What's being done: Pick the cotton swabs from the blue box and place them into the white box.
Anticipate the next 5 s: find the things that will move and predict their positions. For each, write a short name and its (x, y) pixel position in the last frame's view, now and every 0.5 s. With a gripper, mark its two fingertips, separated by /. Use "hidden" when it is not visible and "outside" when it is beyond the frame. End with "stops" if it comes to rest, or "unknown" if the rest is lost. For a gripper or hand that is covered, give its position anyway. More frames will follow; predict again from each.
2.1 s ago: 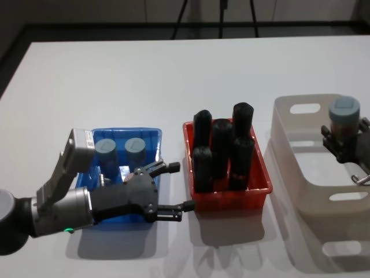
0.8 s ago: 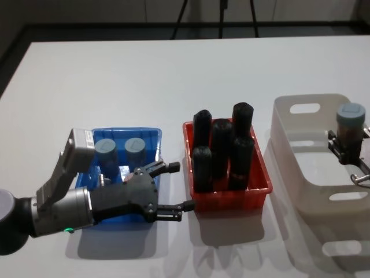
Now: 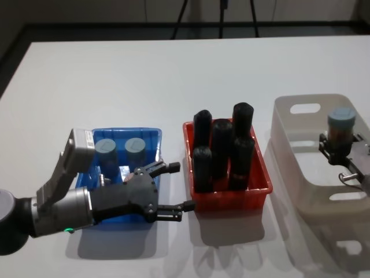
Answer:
cotton swab jar with blue lid: (340, 130) (340, 134) (340, 138) (334, 157) (326, 181) (325, 186) stops
left gripper: (179, 167)/(194, 205) (179, 167)/(194, 205) (179, 167)/(194, 205) (179, 167)/(194, 205) (179, 167)/(194, 205) (179, 167)/(194, 205) (179, 167)/(194, 205) (179, 167)/(194, 205) (179, 167)/(194, 205) (175, 164)/(191, 201) (168, 160)/(186, 195)
right gripper: (323, 136)/(353, 133) (323, 140)/(353, 138) (323, 144)/(353, 142) (321, 145)/(352, 143) (318, 146)/(351, 142) (317, 146)/(352, 142) (316, 146)/(352, 141) (317, 141)/(354, 135) (317, 136)/(355, 127) (314, 132)/(352, 121) (308, 130)/(346, 117)

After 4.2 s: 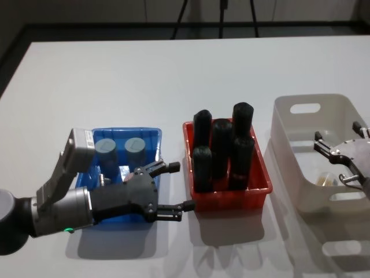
left gripper: (179, 167)/(194, 205) (172, 163)/(189, 199) (166, 158)/(184, 192) (159, 154)/(180, 186) (134, 147)/(159, 175) (108, 140)/(139, 165) (83, 134)/(118, 155) (58, 129)/(97, 147) stops
right gripper: (317, 133)/(356, 123) (311, 131)/(349, 119) (305, 129)/(343, 115) (299, 126)/(337, 111) (294, 130)/(330, 112) (288, 133)/(324, 113) (286, 135)/(321, 114) (286, 135)/(321, 114) (285, 135)/(319, 114) (285, 138)/(320, 117) (286, 144)/(319, 124)

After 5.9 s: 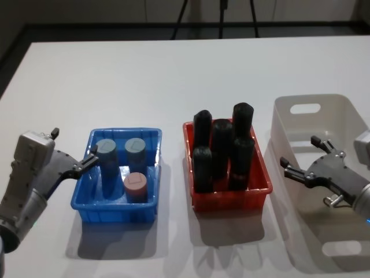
right gripper: (282, 160)/(313, 138) (272, 164)/(301, 143) (260, 166)/(287, 144) (250, 168)/(277, 145) (240, 169)/(267, 147) (233, 170)/(259, 147) (228, 169)/(254, 147) (225, 169)/(251, 148) (226, 168)/(250, 149) (227, 167)/(250, 150) (231, 163)/(247, 151)

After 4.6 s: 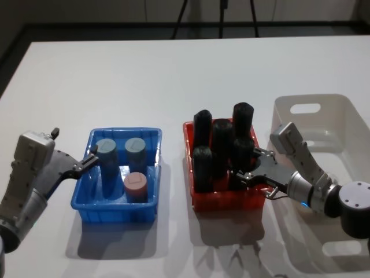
black makeup brush: (241, 163) (240, 164) (240, 164) (239, 161) (244, 145) (250, 126) (268, 115) (289, 104) (309, 94) (318, 95) (318, 98)
right gripper: (230, 164)/(248, 151) (231, 163)/(247, 151) (230, 163)/(247, 151) (229, 158)/(248, 147) (233, 143)/(255, 133) (240, 126)/(262, 116) (258, 113)/(281, 104) (279, 102)/(302, 94) (300, 91)/(324, 84) (309, 91)/(333, 84) (309, 94)/(333, 87)

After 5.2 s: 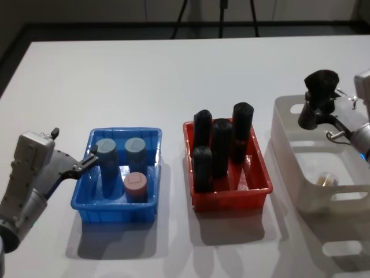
black makeup brush: (317, 98) (310, 108) (310, 117) (310, 123) (310, 129) (310, 133) (309, 136) stops
right gripper: (308, 94)/(331, 87) (302, 104)/(324, 97) (301, 114)/(323, 107) (301, 119)/(323, 112) (301, 125)/(323, 118) (298, 127)/(324, 118) (295, 128)/(325, 116) (296, 130)/(328, 117) (301, 135)/(335, 122) (302, 136)/(335, 123) (298, 132)/(331, 118)

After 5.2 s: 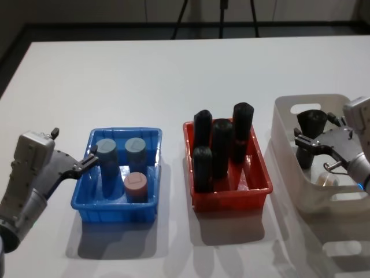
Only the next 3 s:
right gripper: (296, 130)/(330, 115) (293, 128)/(326, 111) (290, 127)/(324, 109) (288, 129)/(322, 109) (287, 132)/(322, 111) (286, 134)/(321, 113) (286, 136)/(321, 114)

